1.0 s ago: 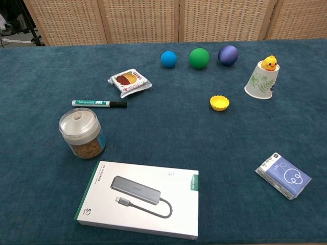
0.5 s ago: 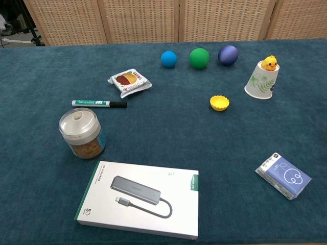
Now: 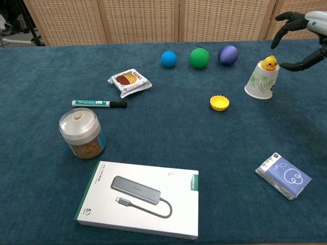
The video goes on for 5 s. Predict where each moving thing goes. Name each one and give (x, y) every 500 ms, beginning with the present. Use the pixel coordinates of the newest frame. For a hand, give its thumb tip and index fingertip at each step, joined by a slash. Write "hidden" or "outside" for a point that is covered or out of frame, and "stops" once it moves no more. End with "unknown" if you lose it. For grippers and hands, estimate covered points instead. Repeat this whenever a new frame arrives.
yellow toy chick: (269, 64) (269, 64) (269, 63) (269, 62) (260, 63) (235, 75) (214, 91) (214, 94) (216, 97) (219, 100) (220, 100)
robot hand: (281, 65)/(272, 47) (274, 64)/(267, 50) (272, 66)/(268, 55) (270, 66)/(267, 56) (261, 67)/(258, 56) (237, 80)/(232, 68) (214, 96)/(210, 85) (214, 99)/(210, 88) (216, 102)/(212, 91) (218, 103)/(209, 88) (241, 89)/(228, 55)

